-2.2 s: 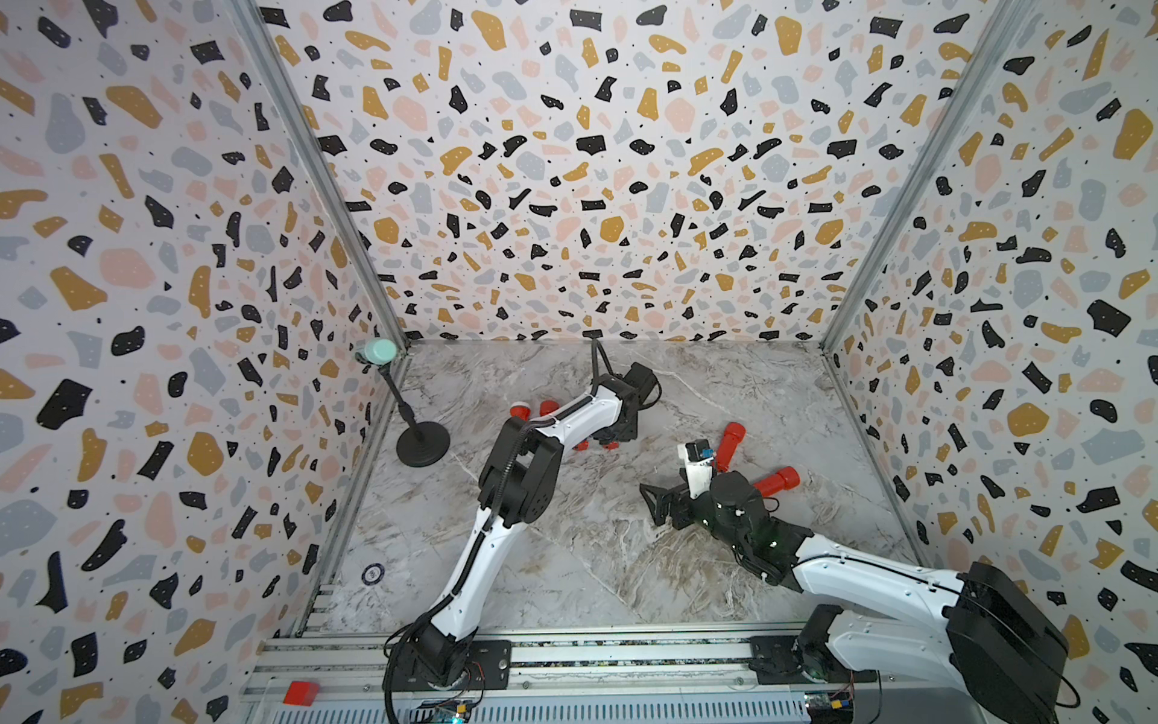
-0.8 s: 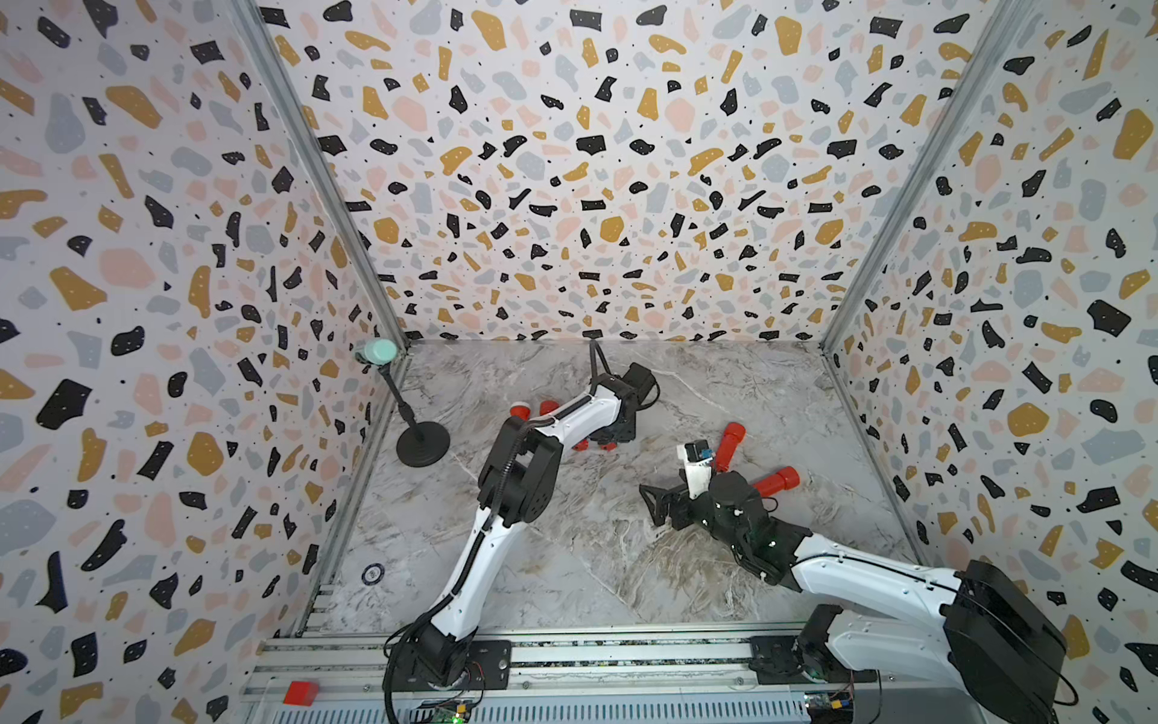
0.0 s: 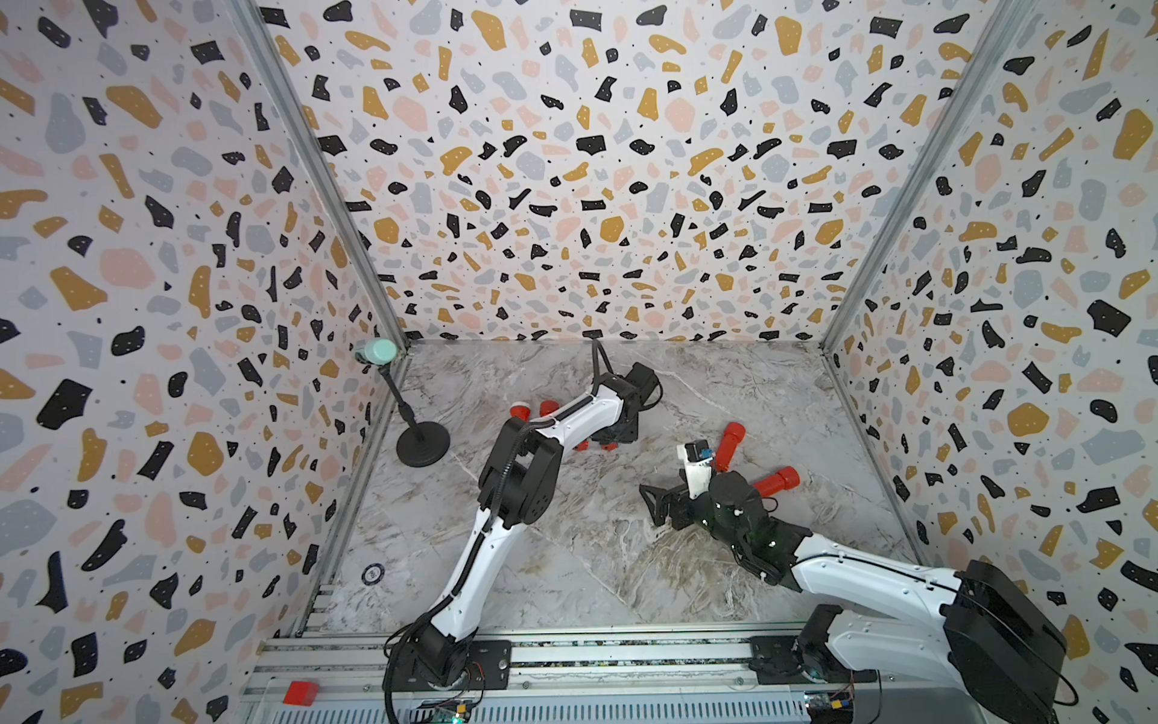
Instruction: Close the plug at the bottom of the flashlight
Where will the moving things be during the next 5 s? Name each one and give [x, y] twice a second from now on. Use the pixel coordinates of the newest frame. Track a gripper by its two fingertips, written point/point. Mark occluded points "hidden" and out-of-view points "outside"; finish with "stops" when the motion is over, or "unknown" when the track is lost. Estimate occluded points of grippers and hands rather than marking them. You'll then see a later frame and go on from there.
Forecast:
left gripper: [631, 436]/[599, 434] [637, 428]/[602, 426] [649, 422]/[612, 420] [675, 433]/[637, 429] [702, 449]/[667, 442] [722, 462]/[690, 451] [733, 471]/[702, 458] [738, 472]/[708, 460] [739, 470]/[713, 458] stops
right gripper: [639, 487]/[657, 525] [645, 482]/[660, 521] [664, 470]/[675, 511] [714, 457]/[714, 491] [749, 455]/[743, 481] [762, 458]/[756, 481] [765, 460]/[760, 481] [765, 460]/[760, 481] [770, 460]/[765, 484] stops

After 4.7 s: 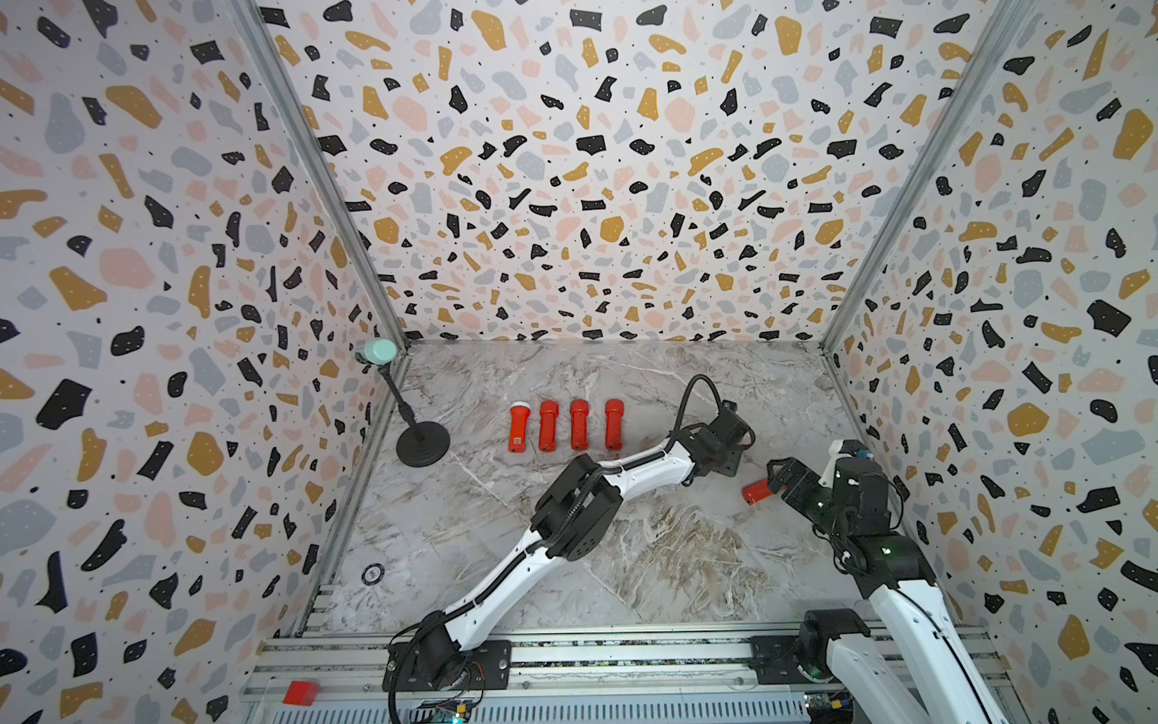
red flashlight: [733, 449] [733, 449] [733, 449] [733, 449] [724, 429] [667, 397] [643, 392] stops
left gripper: [736, 467]/[718, 458] [736, 465]/[718, 456] [736, 465]/[718, 456] [736, 465]/[718, 456] [729, 451]/[711, 442] [679, 398]/[669, 414] [652, 390]/[643, 407] stops
right gripper: [773, 460]/[769, 485] [773, 460]/[769, 485] [771, 460]/[767, 485] [769, 460]/[767, 485] [762, 460]/[764, 485] [731, 456]/[745, 485] [680, 453]/[701, 484] [650, 443]/[674, 480] [648, 433]/[669, 475] [642, 425]/[660, 471] [638, 422]/[651, 474]

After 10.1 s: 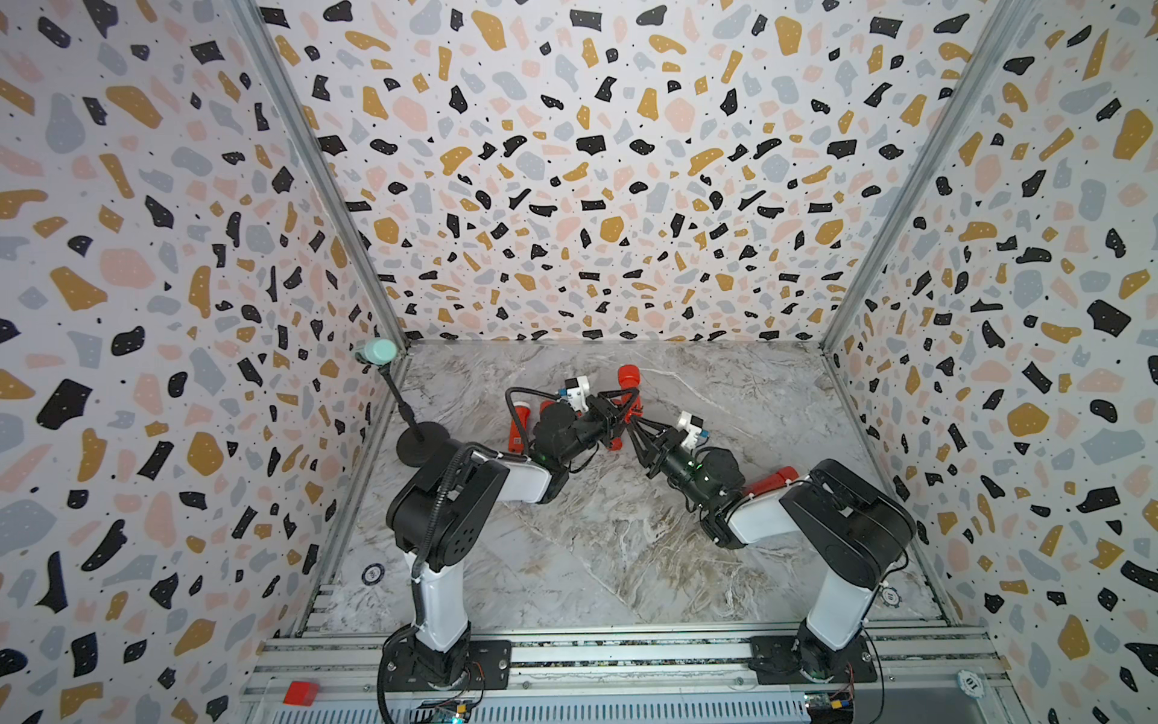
red flashlight: [630, 393] [630, 395] [630, 396] [636, 392] [633, 393] [634, 408] [646, 442] [650, 451] [660, 462] stops
left gripper: [639, 389]/[631, 407] [637, 391]/[630, 409] [639, 395]/[631, 411] [645, 390]/[638, 406] [643, 391]/[634, 408] [644, 408]/[633, 424] [653, 445]/[642, 460] [659, 458]/[646, 469] [669, 469]/[653, 480] stops
right gripper: [631, 416]/[642, 463] [630, 418]/[642, 463] [630, 422]/[644, 463] [628, 437]/[641, 468] [639, 436]/[657, 466] [653, 432]/[676, 461] [666, 429]/[693, 454] [657, 436]/[684, 463] stops

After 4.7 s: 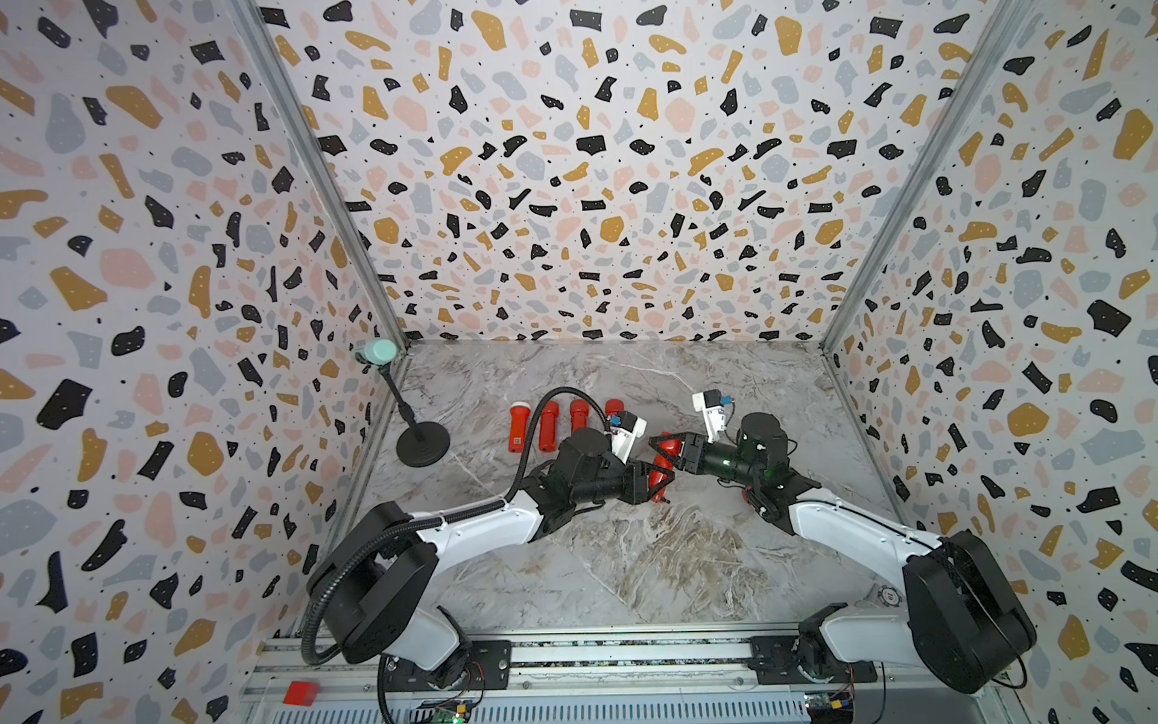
red flashlight: [662, 465] [664, 467] [665, 468] [645, 453] [620, 424] stops
left gripper: [673, 474]/[657, 483] [675, 476]/[657, 484] [676, 477]/[658, 485] [658, 458]/[643, 469] [633, 422]/[623, 438] [631, 412]/[622, 432] stops
right gripper: [650, 440]/[677, 467] [651, 440]/[677, 467] [652, 440]/[678, 467] [677, 427]/[701, 462] [684, 437]/[702, 481] [664, 445]/[677, 496] [647, 437]/[659, 490] [636, 433]/[650, 486] [632, 433]/[646, 485] stops

